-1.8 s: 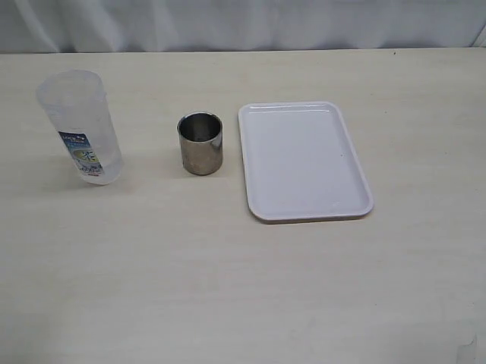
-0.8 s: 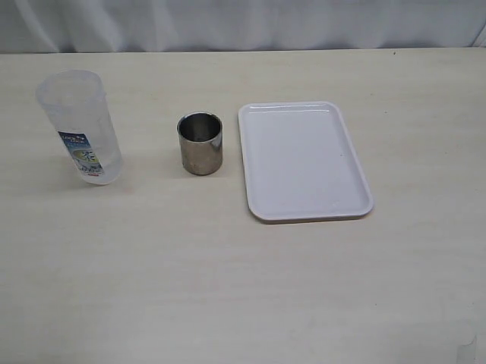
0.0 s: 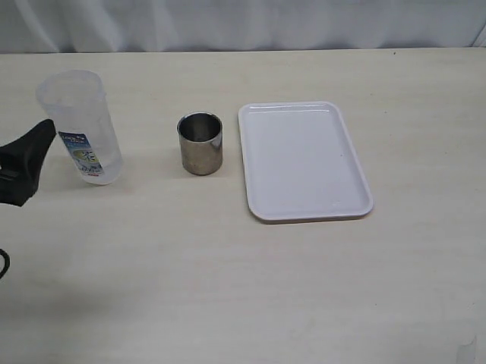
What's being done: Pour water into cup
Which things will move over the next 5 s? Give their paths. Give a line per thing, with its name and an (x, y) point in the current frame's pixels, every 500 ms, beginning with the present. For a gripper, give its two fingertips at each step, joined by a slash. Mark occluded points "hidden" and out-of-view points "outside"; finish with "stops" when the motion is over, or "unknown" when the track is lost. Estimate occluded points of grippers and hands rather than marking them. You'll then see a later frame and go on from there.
robot's left gripper: outside/(49, 124) (15, 125)/(87, 151) (44, 127)/(107, 149) (57, 120)/(116, 140) (64, 121)/(121, 140) (64, 120)/(121, 139) (76, 124)/(115, 136) (74, 122)/(114, 133) stops
robot's right gripper: outside outside outside outside outside outside outside (346, 92)/(418, 45) (264, 108)/(309, 65) (230, 101)/(278, 64) (217, 144)/(249, 101)

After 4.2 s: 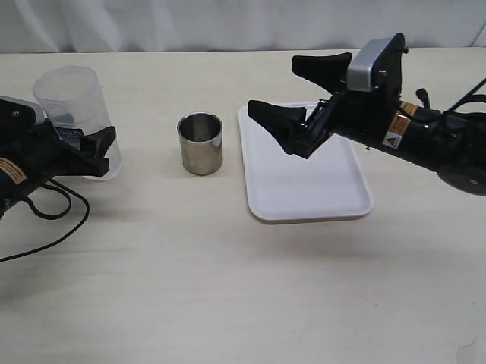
clear plastic pitcher with label: (79, 122) (79, 121) (79, 121) (79, 121) (79, 121) (79, 121) (79, 121) (79, 121) (79, 121) (81, 120) (94, 112)
stainless steel cup: (200, 143) (200, 143) (200, 143) (200, 143) (200, 143) (200, 143) (200, 143) (204, 139) (204, 137) (207, 135) (197, 150)
robot's left gripper: (73, 120)/(113, 131) (73, 120)/(113, 131) (73, 120)/(113, 131) (73, 119)/(113, 130) (73, 119)/(113, 130) (73, 119)/(113, 130) (73, 119)/(113, 130) (73, 119)/(113, 130) (73, 119)/(113, 130) (73, 119)/(113, 130) (89, 107)/(126, 123)
robot's right gripper: (241, 107)/(287, 62) (225, 122)/(267, 84) (213, 147)/(244, 104) (188, 159)/(215, 115) (180, 159)/(207, 116) (176, 155)/(205, 115) (175, 150)/(206, 112) (183, 150)/(216, 115) (185, 152)/(218, 115) (188, 149)/(211, 123) (182, 175)/(197, 142)

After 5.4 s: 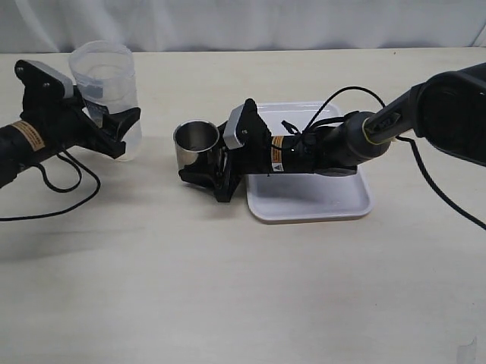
clear plastic pitcher with label: (108, 99) (125, 95) (142, 92) (148, 90) (152, 88) (155, 86) (158, 85) (162, 83) (163, 81) stops
robot's left gripper: (104, 90)/(138, 111) (122, 79)/(151, 108) (142, 81)/(163, 119) (143, 77)/(163, 116) (147, 72)/(164, 114) (148, 66)/(161, 110) (153, 59)/(162, 103) (157, 56)/(160, 101) (160, 46)/(161, 91) (161, 46)/(160, 90) (163, 43)/(160, 87)

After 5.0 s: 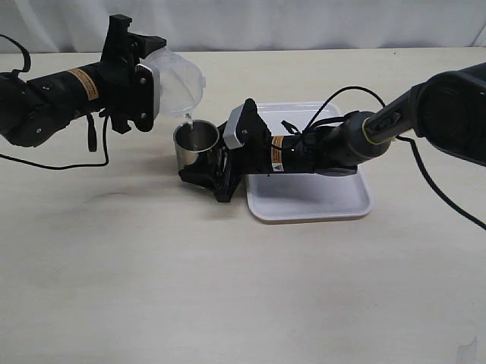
clear plastic pitcher with label: (164, 79) (166, 65) (166, 58) (166, 58) (166, 55) (167, 53) (167, 52) (166, 54) (165, 56) (139, 45) (103, 35)
robot's left gripper: (163, 43)/(160, 87) (165, 30)/(162, 75) (162, 24)/(160, 68) (163, 22)/(158, 66) (166, 18)/(158, 60) (168, 15)/(158, 56) (168, 11)/(159, 52) (169, 11)/(159, 51) (168, 14)/(158, 54) (146, 20)/(166, 65) (86, 19)/(128, 31)

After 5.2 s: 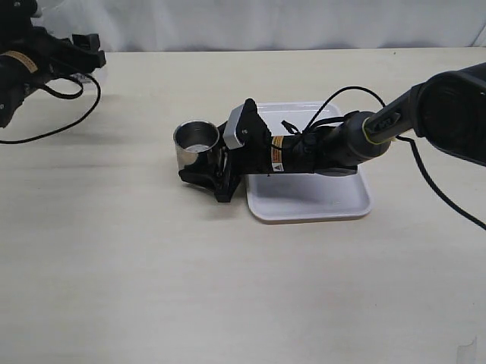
clear plastic pitcher with label: (76, 36) (79, 47) (81, 56) (81, 60) stops
robot's left gripper: (59, 37)/(100, 39) (77, 65)/(114, 71) (74, 60)/(111, 66) (69, 60)/(118, 69) (65, 80)/(118, 90) (56, 93)/(112, 102) outside/(71, 62) outside outside outside outside

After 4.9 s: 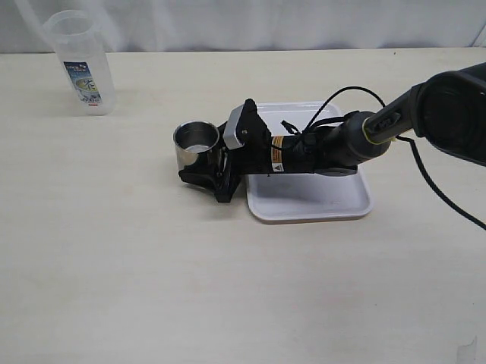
stainless steel cup: (197, 150) (197, 150) (197, 150) (197, 150) (197, 150) (197, 150) (197, 150) (197, 150) (197, 150) (198, 132) (199, 114)
robot's right gripper: (182, 175)/(197, 142) (182, 175)/(197, 142) (182, 175)/(197, 142) (182, 175)/(197, 142) (182, 175)/(197, 142) (182, 175)/(197, 142) (182, 175)/(197, 142) (182, 175)/(197, 142) (182, 175)/(197, 142) (182, 170)/(198, 138) (179, 160)/(195, 127)

